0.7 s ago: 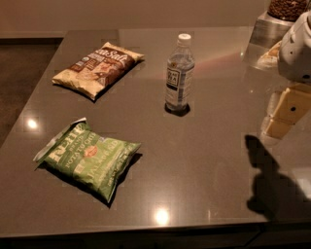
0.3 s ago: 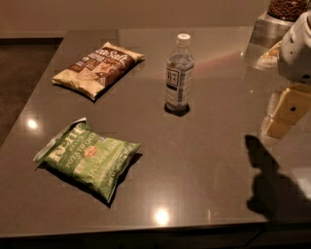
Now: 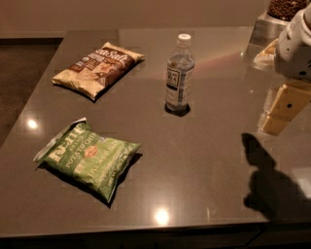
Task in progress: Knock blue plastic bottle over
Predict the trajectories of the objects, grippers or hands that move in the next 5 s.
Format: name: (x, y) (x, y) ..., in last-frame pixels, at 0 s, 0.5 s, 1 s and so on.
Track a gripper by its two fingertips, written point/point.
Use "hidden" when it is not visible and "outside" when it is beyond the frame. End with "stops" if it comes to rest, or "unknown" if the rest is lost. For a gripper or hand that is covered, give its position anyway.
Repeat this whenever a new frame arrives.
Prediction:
clear plastic bottle with white cap: (179, 75) (179, 75) (179, 75) (179, 75) (179, 75) (179, 75) (181, 75) (183, 73) (195, 68) (209, 68) (211, 78)
robot gripper: (262, 131)/(256, 61) (244, 120)/(253, 60) (219, 105)/(239, 57) (192, 90)/(220, 52) (168, 78)/(199, 46) (164, 79)/(195, 48) (166, 77)/(192, 50) (170, 72)/(190, 53) (182, 69)/(198, 51) (195, 71)/(208, 53) (196, 83)/(207, 64)

